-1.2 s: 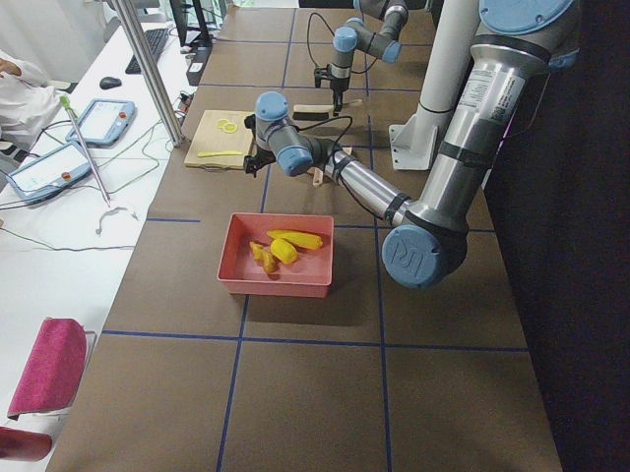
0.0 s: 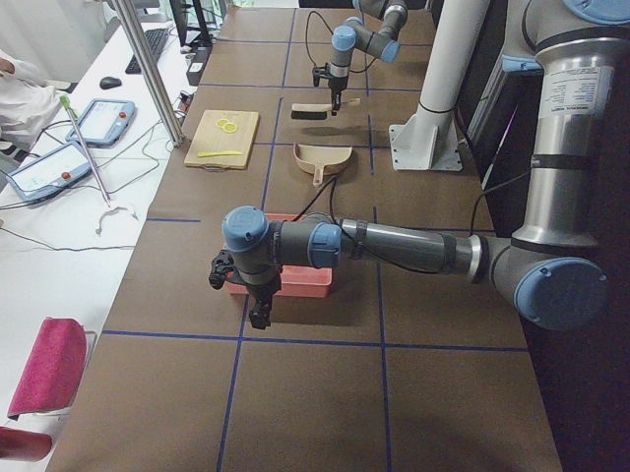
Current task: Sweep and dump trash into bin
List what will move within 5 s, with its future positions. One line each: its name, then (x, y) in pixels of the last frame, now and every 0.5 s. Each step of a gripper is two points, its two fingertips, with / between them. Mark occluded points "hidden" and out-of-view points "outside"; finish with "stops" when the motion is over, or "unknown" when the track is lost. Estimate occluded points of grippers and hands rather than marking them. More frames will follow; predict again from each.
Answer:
wooden hand brush with black bristles: (318, 109) (307, 99) (299, 78) (303, 67) (309, 58) (316, 50) stops
robot's left gripper: (267, 324)/(278, 291) (278, 338)/(288, 303) (275, 346)/(286, 311) (276, 341)/(288, 306) (276, 339)/(287, 305) stops
robot's right gripper: (333, 116)/(332, 112) (323, 107)/(323, 103) (312, 81)/(311, 77) (316, 56)/(316, 52) (329, 48)/(328, 45) (330, 51)/(330, 49) (334, 53)/(334, 50) (333, 53)/(333, 50) (327, 43)/(327, 36) (327, 16)/(326, 9) (327, 1)/outside

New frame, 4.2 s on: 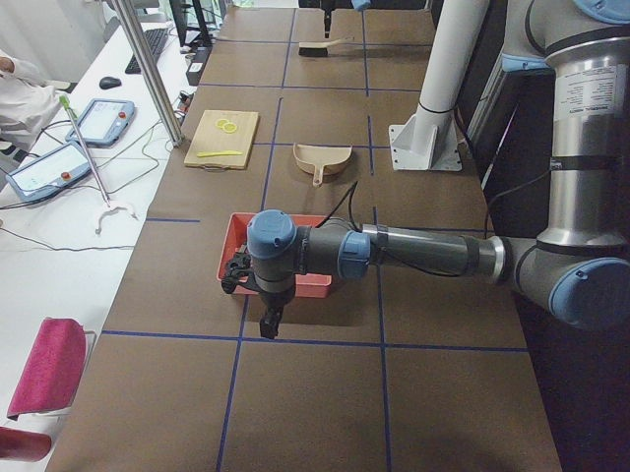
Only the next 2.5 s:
robot's left gripper: (274, 333)/(286, 299) (274, 333)/(286, 299) (280, 337)/(291, 303) (285, 341)/(295, 307) stops
robot's right gripper: (326, 35)/(326, 27) (327, 7)/outside (327, 1)/outside (326, 6)/outside (325, 9)/(324, 0) (326, 11)/(323, 2)

